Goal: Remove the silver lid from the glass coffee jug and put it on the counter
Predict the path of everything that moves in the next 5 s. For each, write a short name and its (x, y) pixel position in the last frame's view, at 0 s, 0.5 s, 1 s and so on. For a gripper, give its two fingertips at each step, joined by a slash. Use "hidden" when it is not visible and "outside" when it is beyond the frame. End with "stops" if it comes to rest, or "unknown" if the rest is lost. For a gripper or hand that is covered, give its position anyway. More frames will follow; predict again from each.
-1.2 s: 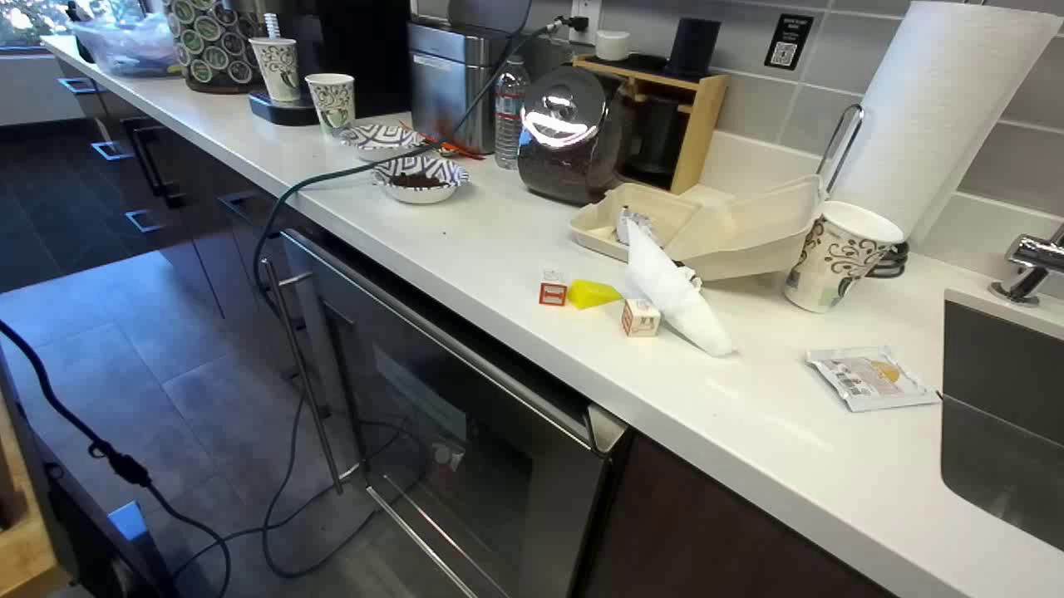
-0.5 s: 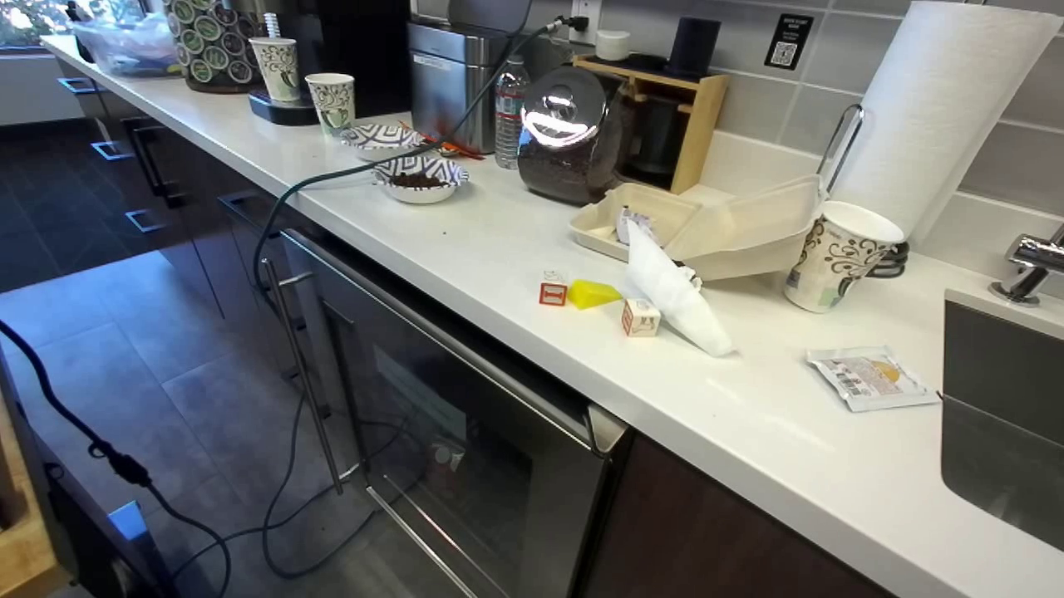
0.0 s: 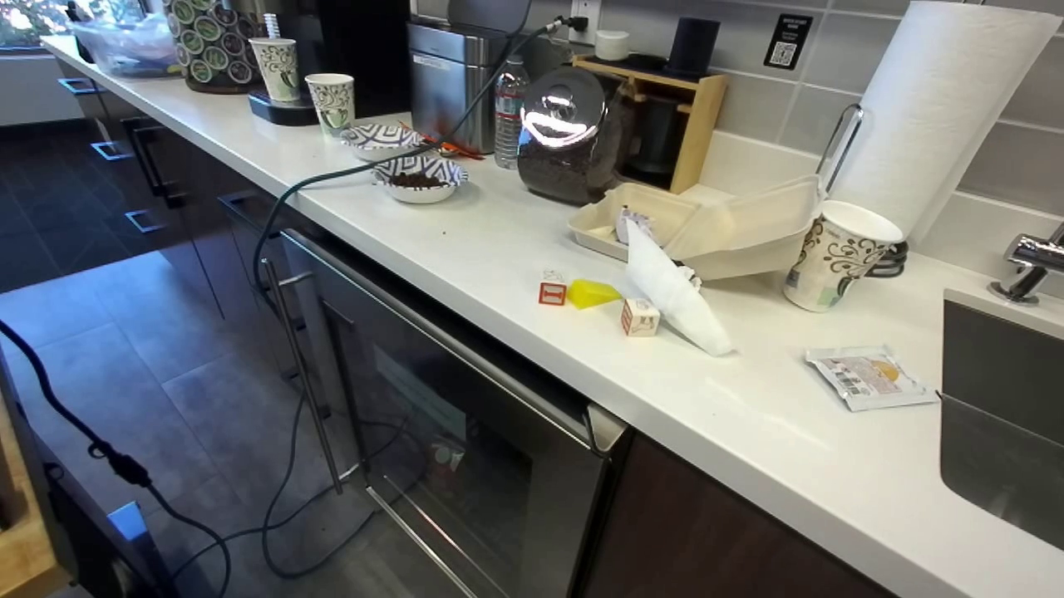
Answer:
black robot gripper: outside outside (436, 34)/(449, 22) (480, 63)/(498, 40) (528, 98)/(558, 57) (549, 113)/(585, 74) (539, 113)/(575, 83) (539, 115)/(572, 89) (559, 122)/(581, 100) (566, 119)/(583, 100) (568, 118)/(585, 102)

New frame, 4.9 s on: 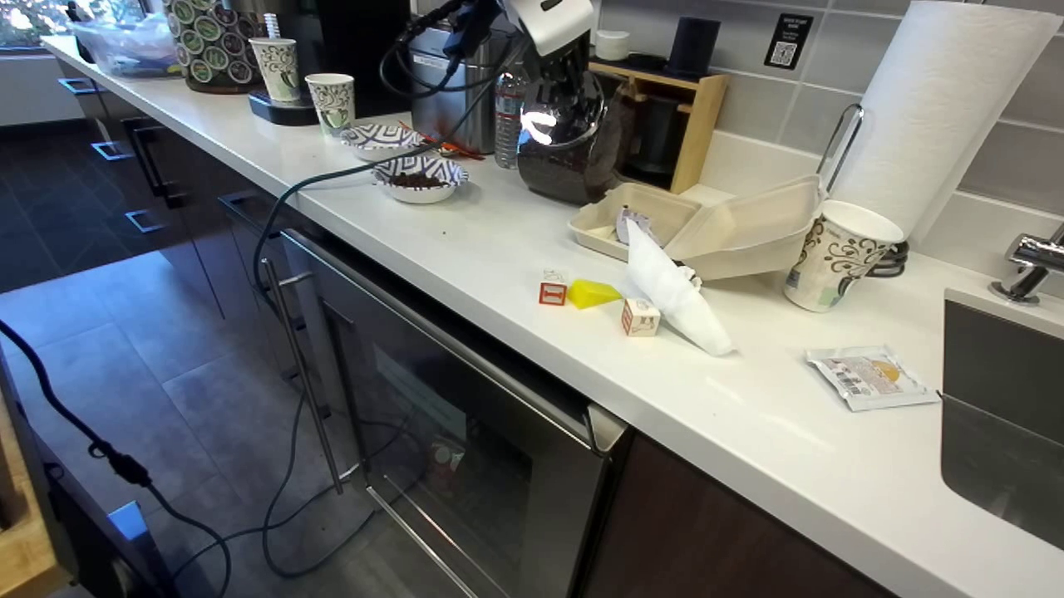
silver lid: (562, 108) (562, 108) (562, 108) (562, 108) (562, 108) (563, 106) (579, 123) (595, 142) (602, 160) (551, 180) (500, 199)
black robot gripper: (569, 118)/(585, 101) (568, 119)/(584, 103) (565, 120)/(582, 105) (559, 120)/(575, 105) (560, 120)/(575, 105) (562, 115)/(572, 106) (575, 128)/(586, 120) (589, 142)/(601, 135) (595, 157)/(607, 150) (548, 172)/(557, 165) (500, 188)/(507, 181)

